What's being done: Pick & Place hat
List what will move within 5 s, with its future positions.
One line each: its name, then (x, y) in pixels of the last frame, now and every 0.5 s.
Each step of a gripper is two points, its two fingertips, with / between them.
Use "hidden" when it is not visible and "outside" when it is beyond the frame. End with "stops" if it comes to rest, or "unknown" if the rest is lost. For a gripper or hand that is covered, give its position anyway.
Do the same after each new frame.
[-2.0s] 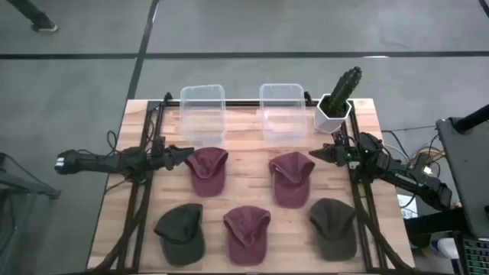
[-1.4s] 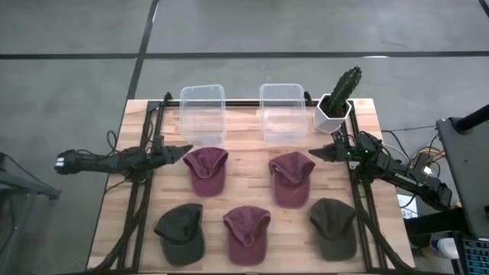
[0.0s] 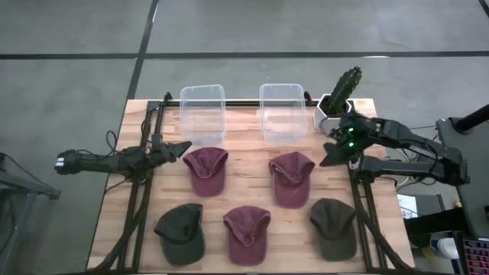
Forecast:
maroon cap: (291, 179) (291, 179) (291, 179) (287, 180) (282, 181) (278, 174) (275, 158) (272, 141) (277, 114) (285, 97) (287, 95)
robot's right gripper: (319, 167)/(322, 167) (312, 183)/(318, 182) (302, 188)/(308, 186) (299, 187)/(303, 185) (301, 186)/(301, 186) (296, 181)/(296, 181) (289, 173)/(289, 173) (290, 148)/(290, 148) (293, 126)/(294, 125) (301, 108)/(301, 108) (301, 108)/(301, 107)

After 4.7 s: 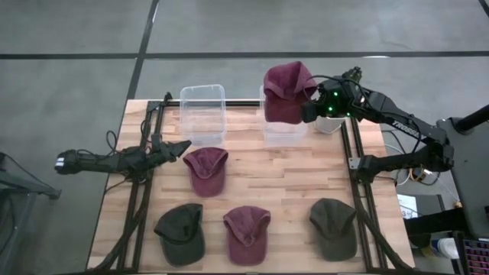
maroon cap: (288, 92) (287, 97) (286, 101) (286, 103) (286, 104) (285, 108) (284, 112) stops
robot's right gripper: (302, 107)/(303, 107) (299, 110)/(299, 110) (300, 116)/(300, 116) (300, 116)/(300, 116) (300, 117)/(300, 117) (299, 117)/(299, 117) (297, 118)/(302, 117) (291, 119)/(296, 116) (285, 143)/(288, 141) (282, 164)/(283, 162) (281, 173)/(283, 170)

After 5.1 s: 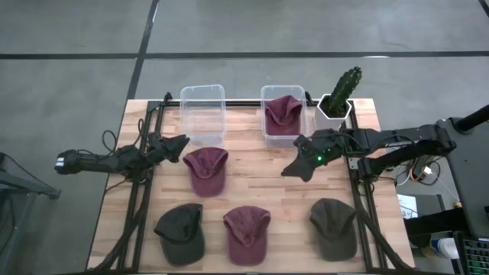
robot's left gripper: (189, 140)/(187, 137) (190, 143)/(188, 140) (192, 148)/(190, 146) stops
robot's right gripper: (281, 175)/(283, 172) (280, 175)/(283, 172) (282, 190)/(285, 188) (280, 205)/(284, 203) (277, 214)/(281, 213) (266, 221)/(270, 220) (267, 223)/(270, 221) (267, 222)/(270, 221) (272, 231)/(276, 230) (268, 238)/(275, 237) (261, 242)/(267, 241)

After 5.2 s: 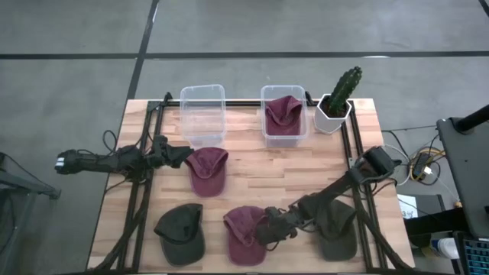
maroon cap: (247, 235) (244, 235) (245, 229) (264, 191) (282, 155) (274, 170) (274, 149) (280, 111) (282, 95) (276, 105) (278, 111)
robot's right gripper: (259, 244)/(265, 242) (257, 245)/(260, 245) (257, 245)/(257, 245) (278, 204)/(279, 203) (295, 169)/(295, 169) (289, 183)/(289, 182) (288, 162)/(288, 162) (294, 124)/(294, 124) (297, 107)/(297, 107) (291, 115)/(291, 115) (291, 118)/(293, 118)

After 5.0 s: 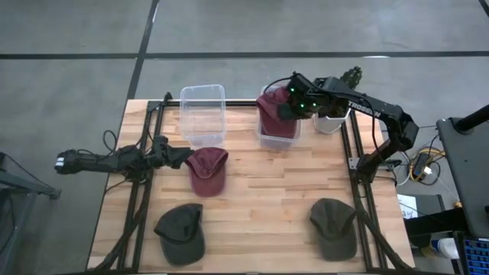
maroon cap: (207, 170) (207, 170) (207, 170) (207, 170) (207, 170) (207, 170) (207, 170) (207, 170) (209, 171) (222, 178) (229, 160)
robot's left gripper: (194, 152)/(191, 150) (194, 152)/(191, 150) (194, 152)/(191, 150) (194, 154)/(192, 152) (193, 156)/(191, 154) (176, 166)/(182, 166) (182, 173)/(189, 175) (189, 174)/(196, 177) (193, 179)/(199, 183) (202, 182)/(202, 182) (213, 170)/(214, 170)
robot's right gripper: (291, 118)/(293, 118) (286, 121)/(294, 121) (287, 108)/(294, 108) (266, 126)/(271, 124) (246, 150)/(251, 147) (237, 157)/(242, 154) (231, 152)/(236, 149) (229, 151)/(234, 148) (227, 150)/(232, 147) (227, 149)/(232, 147) (231, 126)/(234, 124)

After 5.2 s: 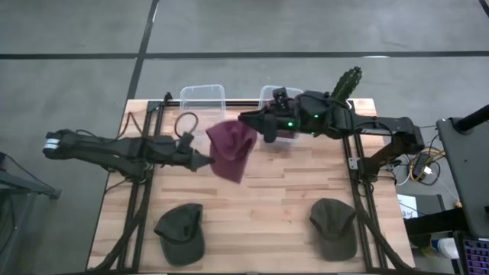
maroon cap: (231, 150) (216, 105) (203, 80) (209, 79) (215, 77) (225, 69) (240, 66) (270, 85) (274, 97) (275, 104) (276, 110)
robot's left gripper: (214, 158)/(214, 158) (201, 119)/(201, 119) (185, 96)/(185, 97) (195, 100)/(195, 100) (198, 102)/(199, 102) (197, 102)/(200, 106) (190, 98)/(193, 102) stops
robot's right gripper: (239, 118)/(241, 115) (243, 121)/(245, 117) (244, 114)/(248, 108) (234, 113)/(241, 105) (238, 106)/(240, 104) (240, 103)/(240, 103) (265, 83)/(265, 83) (287, 102)/(288, 102) (292, 109)/(293, 109) (293, 113)/(294, 113) (290, 120)/(294, 120)

